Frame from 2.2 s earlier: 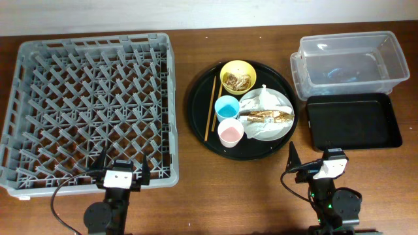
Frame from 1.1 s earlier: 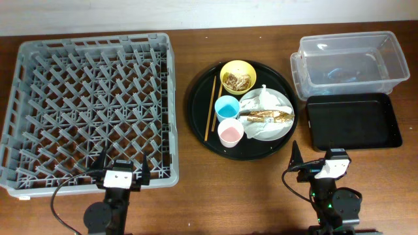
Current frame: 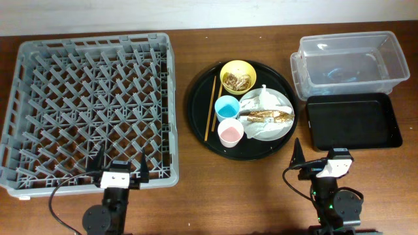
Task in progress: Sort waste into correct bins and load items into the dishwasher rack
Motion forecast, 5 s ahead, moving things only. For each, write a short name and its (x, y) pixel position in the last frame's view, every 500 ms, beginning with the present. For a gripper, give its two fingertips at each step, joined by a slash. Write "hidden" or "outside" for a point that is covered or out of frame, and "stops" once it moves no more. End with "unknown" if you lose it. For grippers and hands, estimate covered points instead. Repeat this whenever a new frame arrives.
crumpled white napkin: (264, 112) (264, 112) (264, 112) (264, 112) (264, 114) (258, 112) (275, 78) (302, 62) (322, 70) (336, 69) (338, 67)
gold foil wrapper: (266, 116) (266, 116) (266, 116) (266, 116) (266, 117) (261, 120) (284, 94) (313, 76) (331, 76) (340, 76) (340, 76)
robot's left gripper: (104, 147)/(141, 149) (94, 140)/(134, 141) (87, 105)/(127, 105) (108, 91)/(142, 90) (109, 94)/(142, 91) (109, 94)/(142, 91) (109, 94)/(142, 90) (109, 94)/(142, 90) (110, 94)/(142, 90) (110, 93)/(142, 89) (123, 86)/(155, 85)
robot's right gripper: (297, 139)/(332, 139) (310, 120)/(352, 117) (303, 110)/(343, 104) (281, 102)/(313, 96) (259, 109)/(286, 123) (255, 109)/(276, 121) (268, 90)/(269, 90) (377, 43)/(378, 43) (342, 22)/(361, 36) (251, 61)/(272, 61) (253, 71)/(274, 72)

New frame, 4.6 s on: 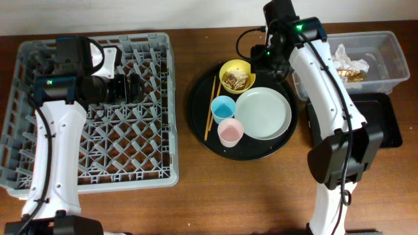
yellow bowl: (237, 76) (237, 76) (237, 76) (237, 76) (262, 77) (291, 80) (325, 94) (343, 108) (359, 110) (368, 109) (364, 108)
food scraps: (236, 80) (236, 80) (236, 80) hidden hidden (291, 84) (328, 97) (352, 118) (362, 130) (366, 133) (366, 132)
robot's left gripper: (110, 93)/(142, 89) (134, 84)/(165, 84) (117, 92)/(150, 92) (111, 96)/(145, 95) stops
robot's right gripper: (253, 68)/(274, 68) (251, 64)/(270, 65) (212, 67)/(227, 64) (216, 80)/(223, 79) (232, 70)/(232, 70) (265, 88)/(265, 87) (311, 87)/(312, 87) (336, 105)/(336, 105) (359, 95)/(359, 95) (374, 104)/(373, 104) (371, 99)/(370, 99)

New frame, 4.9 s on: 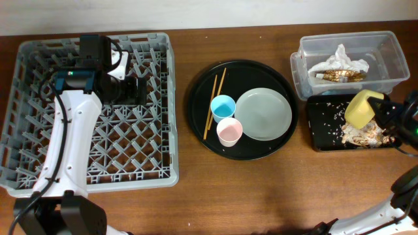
yellow bowl: (364, 108) (363, 108) (331, 100) (283, 87) (239, 76) stops
robot's left gripper: (110, 96)/(143, 94) (110, 96)/(143, 94) (110, 96)/(143, 94) (109, 96)/(143, 94) (109, 96)/(143, 94) (109, 96)/(143, 94) (109, 96)/(143, 94) (117, 92)/(150, 91) (167, 95)/(195, 96) (202, 99)/(222, 102) (205, 102)/(218, 104)
robot's right gripper: (370, 99)/(370, 100) (372, 97)/(372, 97) (342, 54)/(342, 54) (230, 71)/(230, 71) (218, 80)/(235, 76) (231, 68)/(258, 65) (237, 94)/(260, 93) (236, 94)/(260, 94) (254, 91)/(278, 92) stops

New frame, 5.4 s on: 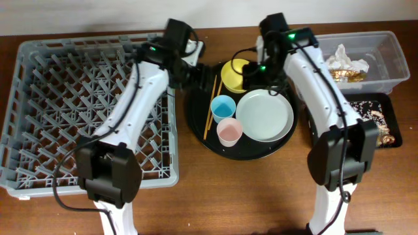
blue cup: (223, 108) (226, 107) (217, 71) (209, 60) (184, 54) (150, 97) (145, 136) (154, 143) (157, 144) stops
pink cup: (229, 132) (229, 132) (229, 132) (229, 132) (229, 132) (229, 132) (229, 132) (229, 132) (226, 122) (216, 93) (201, 63)
robot's left gripper: (188, 82)/(209, 82) (161, 80)/(185, 77) (184, 64)/(188, 52) (209, 67)/(208, 58) (202, 62)/(201, 56) (122, 108)/(139, 103) (139, 141)/(157, 141) (131, 142)/(164, 143) (134, 92)/(169, 89) (147, 90)/(180, 84) (182, 65)/(193, 58)
robot's right gripper: (241, 87)/(263, 88) (237, 105)/(237, 105) (234, 60)/(234, 60) (213, 55)/(213, 55) (218, 52)/(228, 46) (268, 64)/(291, 67) (270, 72)/(294, 76) (269, 76)/(295, 80) (229, 120)/(247, 118) (235, 108)/(236, 108) (210, 54)/(210, 54)

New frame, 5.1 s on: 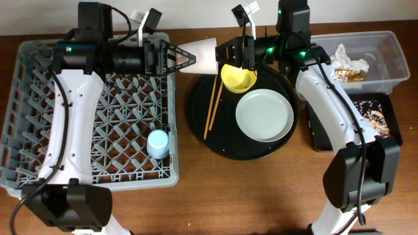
pink cup: (198, 57) (193, 58) (195, 55) (169, 73) (152, 96) (152, 113) hidden hidden (153, 113) stops
robot's left gripper: (183, 63)/(194, 57) (196, 62)/(202, 59) (199, 62)/(204, 61) (154, 73)/(169, 68) (135, 106)/(156, 107) (133, 112)/(163, 113) (139, 82)/(171, 83) (204, 64)/(235, 74) (216, 59)/(243, 67) (242, 79)/(259, 90) (246, 83)/(253, 87)
robot's right gripper: (209, 55)/(209, 55) (200, 54)/(200, 54) (200, 55)/(200, 54) (210, 72)/(226, 75) (232, 88)/(259, 91) (233, 90)/(260, 92) (235, 89)/(259, 91) (271, 78)/(298, 87) (281, 90)/(310, 97) (285, 92)/(314, 99) (285, 93)/(314, 99)

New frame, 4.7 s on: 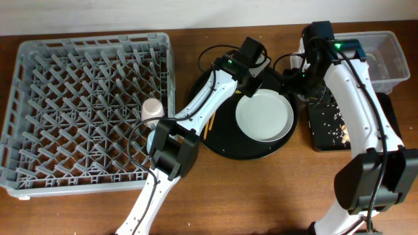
yellow bowl: (239, 76) (237, 77) (228, 86) (224, 89) (224, 90) hidden (88, 38) (102, 46) (114, 53) (107, 54) (101, 55)
robot's left gripper: (246, 81)/(255, 86) (243, 88)/(250, 93) (227, 78)/(242, 84) (193, 75)/(207, 76) (205, 86)/(211, 86) (171, 45)/(171, 45) (73, 24)/(73, 24) (94, 44)/(94, 44) (110, 41)/(110, 41) (108, 44)/(108, 44) (98, 41)/(98, 41)

